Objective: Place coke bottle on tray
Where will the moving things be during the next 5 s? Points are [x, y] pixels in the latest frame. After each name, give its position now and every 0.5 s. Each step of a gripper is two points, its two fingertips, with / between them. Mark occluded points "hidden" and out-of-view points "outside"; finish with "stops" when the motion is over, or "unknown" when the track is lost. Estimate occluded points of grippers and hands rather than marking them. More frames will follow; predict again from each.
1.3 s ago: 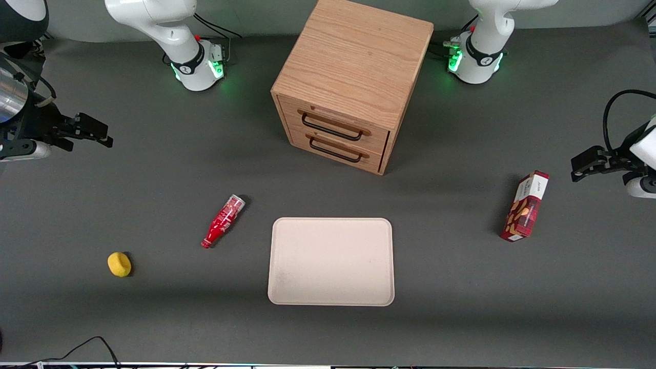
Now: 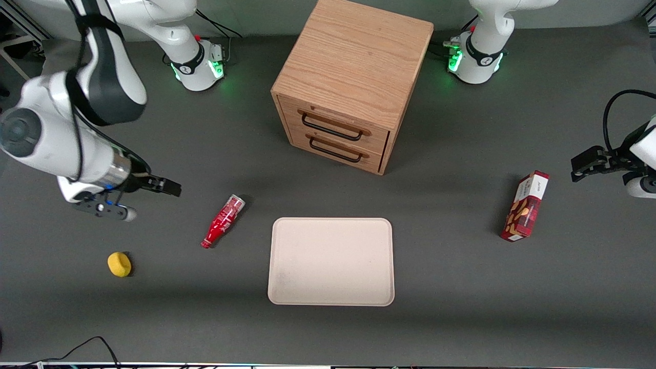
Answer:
red coke bottle: [223, 220] [223, 220] [223, 220] [223, 220] [223, 220] [223, 222] [223, 223] [198, 211] [156, 191] [171, 202] [217, 231]
gripper: [148, 186]/[178, 193] [182, 202]/[207, 213] [203, 214]/[225, 226] [216, 215]/[237, 227] [216, 216]/[237, 228] [218, 219]/[234, 227] [220, 220]/[232, 227] [198, 212]/[212, 220] [141, 181]/[160, 189] [156, 193]/[176, 199] [212, 228]/[230, 232]

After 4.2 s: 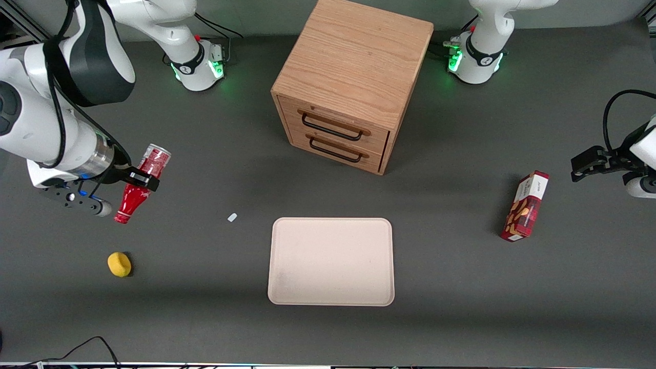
red coke bottle: [141, 183] [187, 212] [233, 241] [266, 257] [278, 260] stops
gripper: [136, 180]/[155, 187] [180, 204]/[200, 209] [227, 242]/[246, 245] [264, 259]/[281, 260] [271, 258]/[287, 258] [270, 259]/[287, 258] [265, 259]/[293, 257] [263, 263]/[292, 260] [232, 239]/[264, 238] [151, 190]/[185, 190] [100, 176]/[135, 175]

